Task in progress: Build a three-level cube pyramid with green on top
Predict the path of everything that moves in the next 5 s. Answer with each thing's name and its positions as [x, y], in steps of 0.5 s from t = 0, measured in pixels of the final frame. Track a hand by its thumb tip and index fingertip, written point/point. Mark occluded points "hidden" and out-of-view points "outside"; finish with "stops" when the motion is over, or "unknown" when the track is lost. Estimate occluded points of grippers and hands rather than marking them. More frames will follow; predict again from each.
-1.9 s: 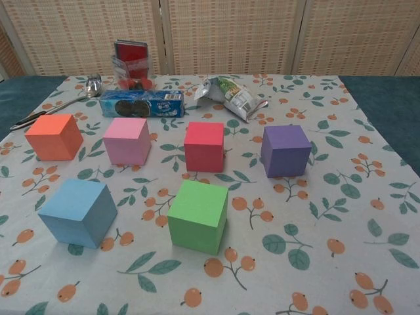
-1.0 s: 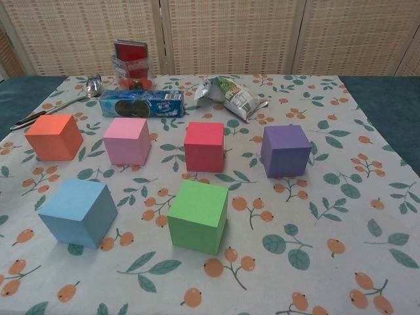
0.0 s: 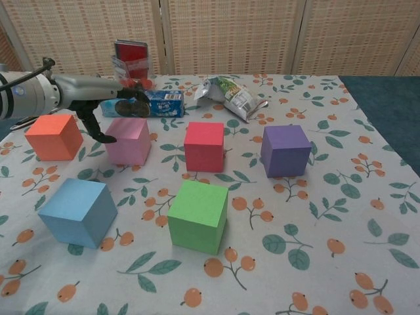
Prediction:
pink cube: [127, 141] [127, 141] [135, 138] [153, 140] [163, 142] [167, 143] [170, 145] stops
left robot hand: [116, 140]/[150, 102] [116, 145]/[149, 112] [125, 144]/[152, 112] [144, 146]/[171, 114] [154, 149]/[180, 116] [159, 149]/[185, 117] [162, 151]/[188, 118] [164, 151]/[191, 117] [165, 152]/[193, 113] [164, 154]/[193, 115] [137, 134]/[167, 93]

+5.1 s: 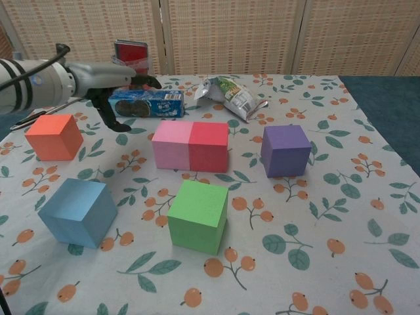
orange cube: [55, 137] [55, 137] [55, 137] [57, 136] [81, 130] [124, 131] [135, 137] [138, 140] [140, 142] stops
left robot hand: [131, 129]/[161, 87] [60, 135]/[89, 96] [44, 144]/[72, 106] [46, 143]/[68, 112] [70, 136]/[88, 107] [113, 138]/[135, 106] [126, 144]/[148, 113] [130, 146]/[149, 115] [133, 148]/[151, 117] [134, 150]/[152, 119] [135, 150]/[154, 119]

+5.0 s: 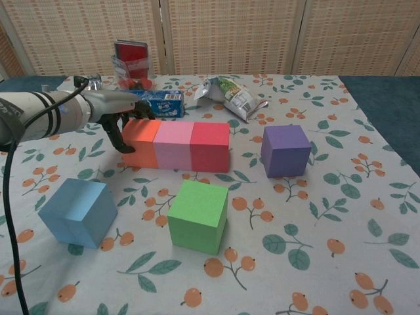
pink cube: [175, 146] [176, 146] [178, 146] [180, 145] [180, 145] [180, 145] [181, 145] [186, 145] [190, 146] stops
red cube: [211, 147] [212, 147] [214, 148] [216, 148] [216, 148] [216, 148] [217, 148] [221, 148] [226, 148] stops
orange cube: [142, 144] [143, 144] [145, 143] [146, 141] [146, 141] [146, 141] [147, 141] [151, 142] stops
left robot hand: [135, 150]/[154, 119] [136, 151]/[158, 115] [137, 154]/[162, 115] [136, 154]/[161, 116] [123, 149]/[152, 114] [106, 136]/[132, 97] [122, 137]/[146, 100] [129, 141]/[157, 103] [126, 139]/[152, 101] [104, 147]/[136, 105] [76, 175]/[128, 128]

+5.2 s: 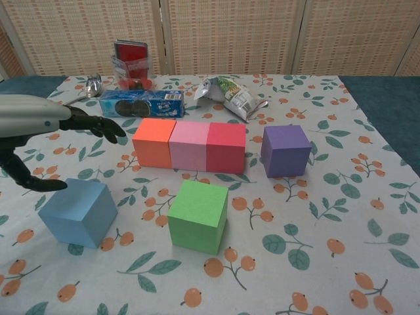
light blue cube: [79, 213] [79, 213] [83, 210] [87, 148] [120, 92] [163, 92] [174, 103] [176, 110] [172, 114] stops
left robot hand: [66, 185]/[125, 135] [47, 220]/[111, 164] [56, 225]/[107, 175] [68, 160]/[103, 115] [104, 101]/[133, 60] [150, 98]/[177, 63] [164, 108]/[187, 75] [167, 115]/[190, 83] [162, 119]/[186, 88] [159, 120]/[184, 89] [158, 119]/[183, 89]

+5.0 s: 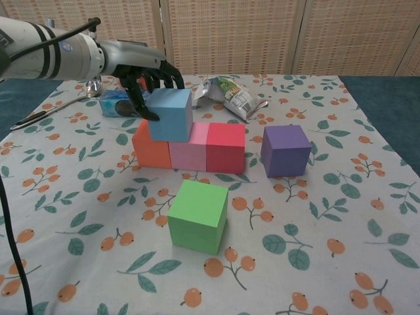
left robot hand: [158, 119]/[183, 89] [160, 119]/[186, 89] [159, 118]/[189, 86] [157, 120]/[190, 84] [154, 120]/[187, 80] [120, 106]/[148, 61] [107, 118]/[129, 74] [117, 139]/[137, 97] [131, 145]/[151, 105] [132, 145]/[152, 105] [112, 133]/[130, 90]

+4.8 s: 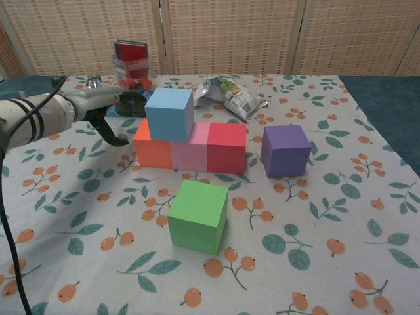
purple cube: [285, 151] [285, 151] [285, 151] [285, 151] [285, 151] [283, 130] [259, 106] [225, 111] [215, 114] [212, 115] [208, 115]
left robot hand: [128, 142]/[147, 102] [81, 115]/[96, 64] [60, 117]/[77, 61] [49, 123]/[70, 63] [48, 130]/[72, 68] [49, 131]/[73, 70] [54, 134]/[78, 73] [55, 136]/[80, 74] [57, 136]/[83, 74] [57, 137]/[83, 76] [56, 139]/[82, 78]
right robot hand: outside outside [373, 154]/[329, 86] [310, 156]/[276, 104] [300, 160]/[272, 121] [295, 136]/[275, 103] [269, 109]/[253, 77] [233, 114]/[221, 82] [222, 117]/[212, 86] [218, 118]/[210, 87] [214, 118]/[207, 87]

